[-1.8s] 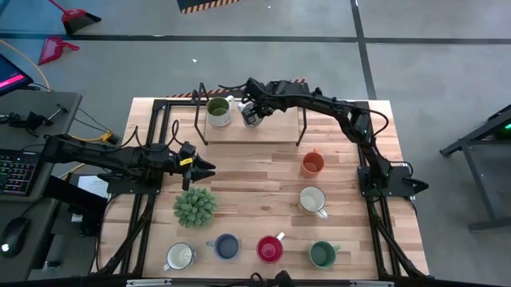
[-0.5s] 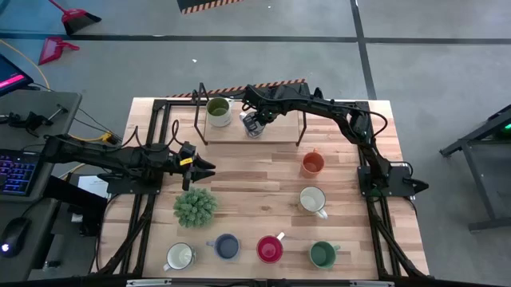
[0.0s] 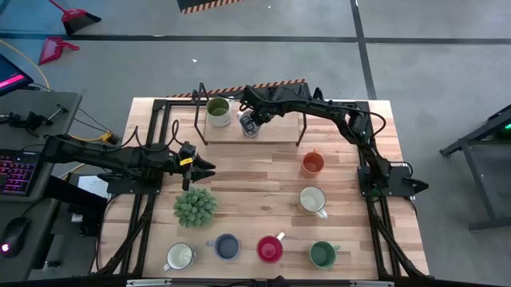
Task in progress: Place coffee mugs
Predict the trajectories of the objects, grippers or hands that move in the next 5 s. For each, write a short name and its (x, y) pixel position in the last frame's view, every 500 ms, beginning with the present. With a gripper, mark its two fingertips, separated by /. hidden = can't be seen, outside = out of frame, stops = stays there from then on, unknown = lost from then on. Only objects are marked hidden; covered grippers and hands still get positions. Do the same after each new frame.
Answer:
white mug with blue pattern: (250, 124) (250, 124) (250, 124) (250, 124) (250, 124) hidden hidden hidden (248, 118) (246, 115) (245, 114)
robot's right gripper: (256, 120)/(258, 119) (253, 118)/(257, 116) (248, 108)/(252, 105) (259, 118)/(263, 114) (254, 134)/(258, 130) (255, 140)/(256, 138) (256, 134)/(257, 133) (252, 130)/(253, 129) (250, 126)/(251, 125) (251, 123)/(252, 122) (245, 126)/(246, 125)

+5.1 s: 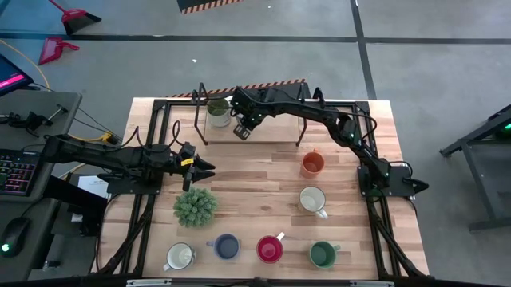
white mug with blue pattern: (245, 114) (245, 112) (245, 111) (244, 109) hidden hidden hidden hidden (243, 104) stops
robot's right gripper: (245, 125)/(246, 123) (245, 127)/(246, 126) (246, 122)/(247, 121) (246, 119)/(247, 118) (244, 117)/(245, 116) (243, 116)/(244, 115) (238, 126)/(239, 124) (265, 124)/(265, 122) (311, 104)/(312, 102) (324, 128)/(325, 127) (317, 148)/(317, 147)

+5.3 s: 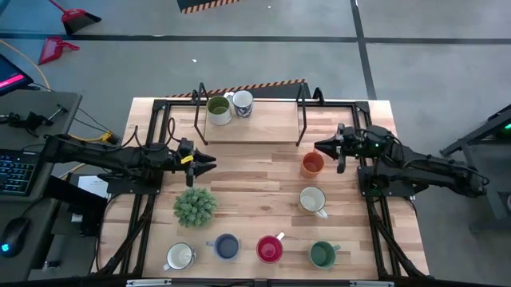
robot's left gripper: (216, 160)/(217, 165) (212, 154)/(212, 162) (188, 199)/(186, 208) (179, 235)/(179, 244) (182, 240)/(185, 248) (177, 236)/(180, 244) (174, 235)/(178, 248) (178, 235)/(180, 248) (185, 238)/(186, 252) (189, 238)/(190, 251) (190, 238)/(191, 249)
robot's right gripper: (314, 145)/(314, 144) (314, 149)/(314, 148) (314, 147)/(314, 146) (314, 149)/(314, 148) (314, 158)/(314, 154) stops

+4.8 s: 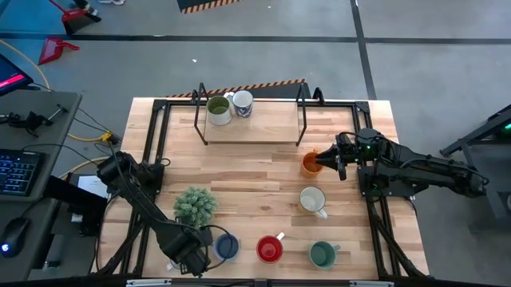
white mug with blue stripes: (182, 257) (183, 258) (183, 260) (183, 264) (186, 255) (207, 199) (220, 158) (223, 141) (224, 135) (226, 131) (228, 127)
robot's left gripper: (190, 237)/(191, 250) (188, 242)/(189, 248) (185, 246)/(185, 247) (180, 247)/(180, 248) (184, 238)/(185, 238) (209, 180)/(209, 180) (216, 145)/(216, 146) (216, 129)/(217, 129) (217, 128)/(217, 129) (220, 124)/(220, 125) (221, 121)/(221, 121)

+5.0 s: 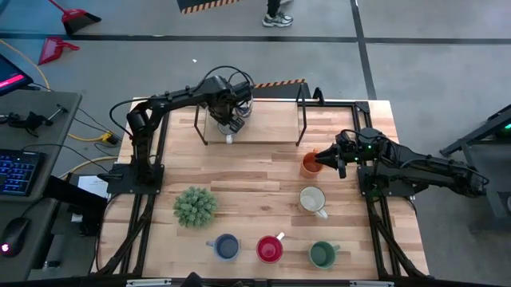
robot's left gripper: (221, 121)/(221, 121) (223, 120)/(223, 120) (224, 120)/(225, 120) (225, 122)/(226, 122) (226, 122)/(226, 122) (226, 122)/(226, 122) (226, 122)/(228, 123) (225, 121)/(229, 125) (225, 121)/(231, 126) (227, 113)/(234, 118) (237, 113)/(243, 120)

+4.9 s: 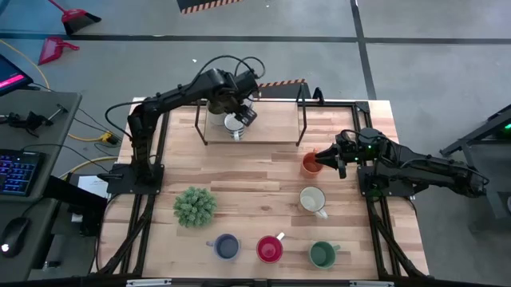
robot's left gripper: (234, 110)/(241, 115) (238, 138)/(239, 148) (198, 157)/(200, 167) (193, 169)/(193, 179) (196, 169)/(196, 179) (198, 167)/(199, 177) stops
robot's right gripper: (315, 160)/(315, 156) (314, 158)/(314, 154) (314, 149)/(314, 145) (315, 121)/(315, 117) (273, 101)/(277, 98) (250, 114)/(253, 111) (251, 116)/(254, 113) (250, 120)/(251, 118) (249, 124)/(251, 122) (245, 124)/(246, 123) (240, 124)/(241, 123)

